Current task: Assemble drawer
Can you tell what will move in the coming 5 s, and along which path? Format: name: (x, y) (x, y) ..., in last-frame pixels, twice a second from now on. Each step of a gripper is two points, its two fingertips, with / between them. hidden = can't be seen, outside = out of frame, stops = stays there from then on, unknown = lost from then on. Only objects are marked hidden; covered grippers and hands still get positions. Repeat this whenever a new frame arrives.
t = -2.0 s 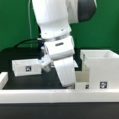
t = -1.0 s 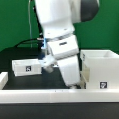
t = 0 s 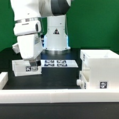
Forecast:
white drawer with knob: (27, 67) (27, 67) (27, 67) (27, 67) (27, 67) (27, 67) (27, 67) (27, 67) (28, 67) (33, 66) (39, 64)
gripper: (34, 71)/(37, 66) (28, 69)/(36, 65) (24, 64)/(38, 61) (23, 63)/(40, 60) (29, 59)/(44, 57) (30, 62)/(45, 59) (31, 67)/(45, 65) (30, 68)/(44, 67) (36, 68)/(39, 68) (40, 68)/(41, 68) (49, 63)/(50, 63)

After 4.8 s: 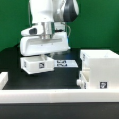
white drawer with knob: (37, 64) (41, 64) (44, 64) (49, 64) (53, 64) (56, 67) (59, 69) (66, 70) (67, 70) (69, 70) (70, 70)
gripper: (45, 65)/(46, 65) (50, 62)/(51, 62) (49, 63)/(50, 63) (49, 63)/(49, 62) (49, 64)/(49, 63) (54, 66)/(54, 66) (54, 67)/(54, 67) (58, 68)/(58, 67) (59, 68)/(59, 67) (61, 68)/(61, 67) (62, 68)/(62, 68)

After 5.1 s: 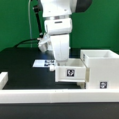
white drawer with knob: (70, 70) (73, 70) stops
gripper: (62, 69)/(62, 68) (65, 69)/(65, 68) (65, 69)/(65, 69) (66, 69)/(66, 69) (66, 69)/(66, 69) (65, 69)/(65, 69) (65, 69)/(65, 69) (64, 69)/(64, 68) (64, 69)/(64, 68) (64, 69)/(64, 68) (66, 69)/(65, 69)

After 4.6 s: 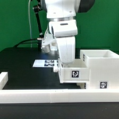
gripper: (64, 69)/(64, 69) (66, 69)/(66, 69) (66, 70)/(66, 69) (70, 69)/(70, 69) (69, 69)/(69, 69) (67, 69)/(67, 68) (68, 69)/(68, 68) (67, 69)/(67, 68) (67, 70)/(67, 69) (66, 70)/(66, 69) (62, 71)/(61, 70)

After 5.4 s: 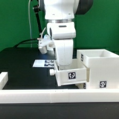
white drawer with knob: (70, 72) (76, 72) (78, 72) (79, 71) (76, 70) (76, 70) (76, 70) (76, 70) (76, 70) (76, 70) (78, 70)
gripper: (60, 70)/(60, 70) (65, 70)/(64, 70) (68, 70)/(67, 70) (69, 70)/(69, 69) (69, 69)/(69, 68) (69, 69)/(69, 68) (71, 68)/(71, 62) (61, 59)/(61, 53) (50, 58)/(51, 52) (42, 69)/(43, 62) (52, 74)/(53, 66)

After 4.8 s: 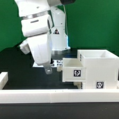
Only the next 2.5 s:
white drawer with knob: (94, 83) (96, 83) stops
white drawer with knob: (76, 70) (80, 70) (82, 70) (82, 70) (90, 70) (96, 70)
white drawer housing: (98, 71) (100, 71) stops
gripper: (48, 72)/(49, 65) (63, 75)/(63, 67) (65, 76)/(64, 67) (65, 76)/(64, 67) (75, 76)/(72, 68) (82, 77)/(78, 69)

